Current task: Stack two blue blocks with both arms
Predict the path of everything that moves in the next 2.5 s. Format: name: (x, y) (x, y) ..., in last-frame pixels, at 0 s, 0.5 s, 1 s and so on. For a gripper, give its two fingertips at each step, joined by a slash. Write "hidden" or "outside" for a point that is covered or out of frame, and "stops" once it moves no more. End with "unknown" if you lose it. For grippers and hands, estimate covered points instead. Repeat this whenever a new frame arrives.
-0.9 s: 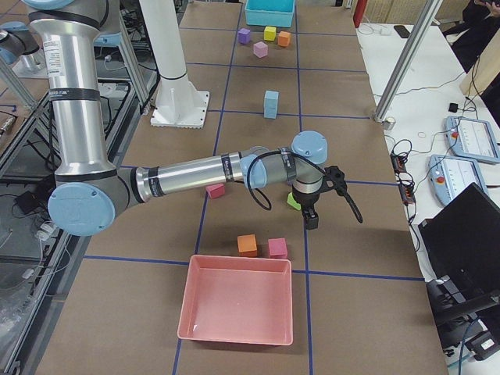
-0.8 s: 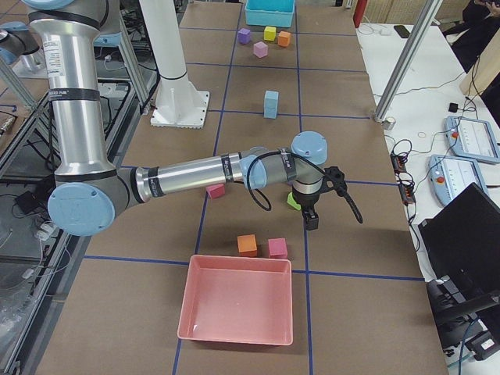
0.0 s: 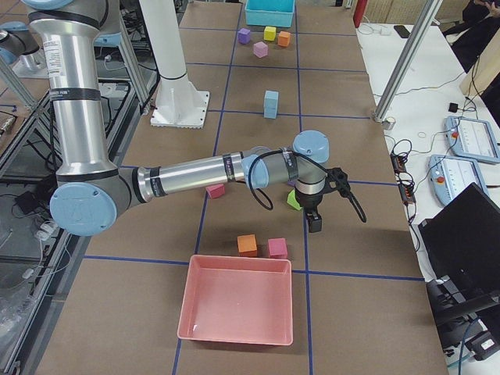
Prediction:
robot's right gripper: (303, 207)/(312, 230) (302, 209)/(311, 233) (304, 214)/(311, 239) (304, 228)/(307, 256) (301, 241)/(301, 270) (300, 243)/(300, 273)

